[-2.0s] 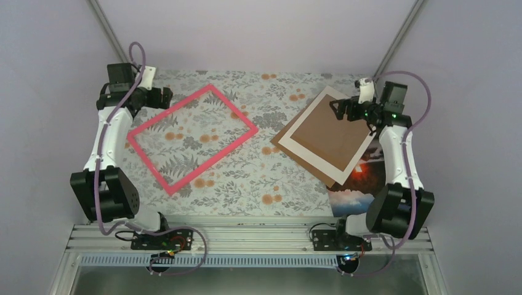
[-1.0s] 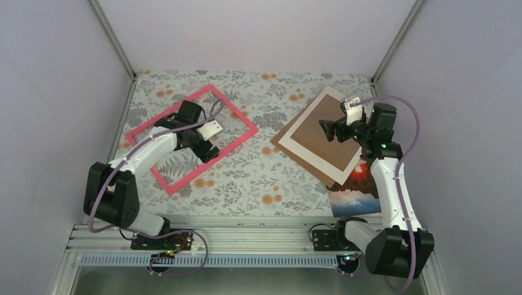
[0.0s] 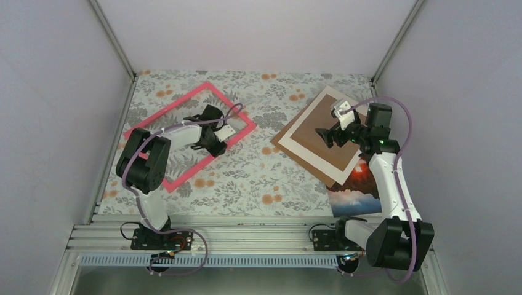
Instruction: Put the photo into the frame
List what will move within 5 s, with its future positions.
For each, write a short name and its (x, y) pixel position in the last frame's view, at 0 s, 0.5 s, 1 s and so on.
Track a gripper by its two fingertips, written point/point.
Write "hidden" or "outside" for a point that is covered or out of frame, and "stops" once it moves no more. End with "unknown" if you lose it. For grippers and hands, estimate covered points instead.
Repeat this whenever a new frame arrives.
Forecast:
pink wooden picture frame: (189, 132) (205, 111) (235, 92) (252, 104) (253, 111) (251, 104) (249, 96) (246, 90) (243, 85) (231, 97) (219, 124)
robot's left gripper: (219, 147)/(223, 152) (230, 128)/(233, 131) (242, 107)/(243, 111) (243, 121)/(240, 125) (241, 130)/(238, 134) (233, 89)/(229, 110) (210, 66)/(222, 94) (214, 60)/(229, 81) (210, 55)/(215, 59) (191, 67)/(197, 69) (180, 112)/(184, 112)
robot's right gripper: (316, 129)/(335, 112) (320, 117)/(339, 98) (325, 83)/(347, 59) (298, 77)/(314, 48) (293, 57)/(302, 41) (303, 44)/(305, 41) (309, 39)/(312, 36) (296, 51)/(298, 48) (297, 55)/(301, 51) (286, 64)/(311, 42) (302, 78)/(326, 64)

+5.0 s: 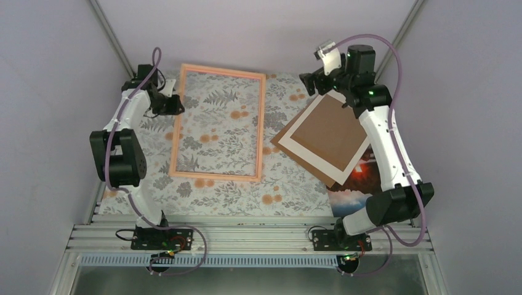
pink wooden picture frame: (219, 123) (226, 134) (227, 139) stops
robot's left gripper: (179, 110)/(184, 110) (187, 125)/(191, 125) (183, 129)/(193, 127) (180, 110)/(201, 114) (256, 105)/(265, 115) (284, 113)/(290, 118) (289, 126)/(294, 129) (292, 130)/(294, 132) (291, 129)/(293, 131) (280, 115)/(287, 126) (284, 111)/(292, 117)
robot's right gripper: (301, 76)/(326, 61) (319, 103)/(341, 98) (340, 115)/(361, 117) (364, 132)/(377, 142) (360, 144)/(367, 155) (358, 149)/(364, 159) (357, 150)/(361, 160) (355, 152)/(359, 159) (356, 154)/(356, 154) (353, 149)/(353, 149) (348, 152)/(348, 152)

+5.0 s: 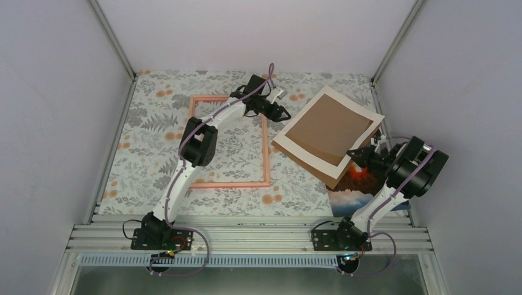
clear glazing sheet: (330, 129) (329, 129) (328, 129) (328, 129) (327, 129) (326, 128) (322, 126) (302, 111) (262, 122) (237, 135) (231, 139)
robot's left gripper: (283, 113)/(291, 118) (286, 123)/(293, 125) (283, 116)/(293, 119) (287, 119)/(296, 120) (289, 117)/(295, 116) (297, 111)/(301, 110) (294, 113)/(295, 113) (279, 90)/(279, 89) (235, 115)/(235, 115) (215, 136)/(216, 136) (214, 142)/(214, 142)
robot's right gripper: (347, 152)/(348, 153) (344, 157)/(344, 158) (343, 157)/(344, 157) (343, 156)/(344, 157) (343, 156)/(343, 156) (342, 155)/(342, 155) (340, 149)/(344, 155) (352, 146)/(365, 155) (323, 135)/(331, 144) (294, 139)/(302, 146) (279, 144)/(286, 151)

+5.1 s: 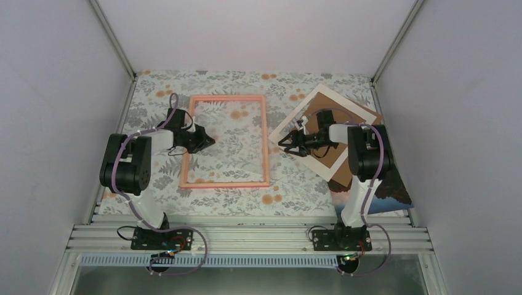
robot's left gripper: (214, 142)/(214, 142) (215, 144)/(216, 144) (213, 144)/(224, 140) (216, 142)/(227, 138) (221, 136)/(223, 136) (203, 132)/(204, 132) (190, 134)/(191, 134) (197, 134)/(197, 134) (208, 137)/(208, 137) (206, 140)/(207, 140) (205, 140)/(205, 140)
robot's right gripper: (279, 144)/(285, 151) (277, 137)/(280, 140) (277, 141)/(277, 142) (280, 144)/(280, 144) (281, 145)/(281, 145) (261, 131)/(262, 132) (245, 135)/(245, 136) (253, 138)/(253, 138) (269, 137)/(274, 141) (273, 138)/(279, 142) (274, 138)/(280, 142)

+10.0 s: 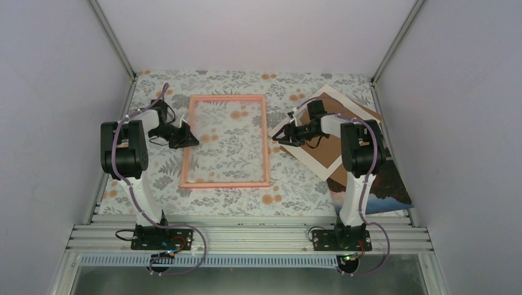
robot's left gripper: (197, 144)/(198, 143) (190, 141)/(201, 137) (178, 133)/(192, 132) (179, 140)/(189, 141) (177, 137)/(189, 138) (179, 135)/(191, 136) (182, 104)/(193, 106) (181, 101)/(192, 102) (191, 73)/(211, 86) (271, 135)/(268, 161) (307, 156)/(297, 177)
robot's right gripper: (273, 138)/(280, 142) (273, 138)/(280, 142) (274, 137)/(280, 141) (273, 139)/(280, 142) (269, 140)/(276, 143) (267, 139)/(273, 141) (265, 136)/(271, 138) (257, 134)/(263, 136) (282, 116)/(290, 114) (337, 141)/(349, 141) (337, 157)/(347, 159)

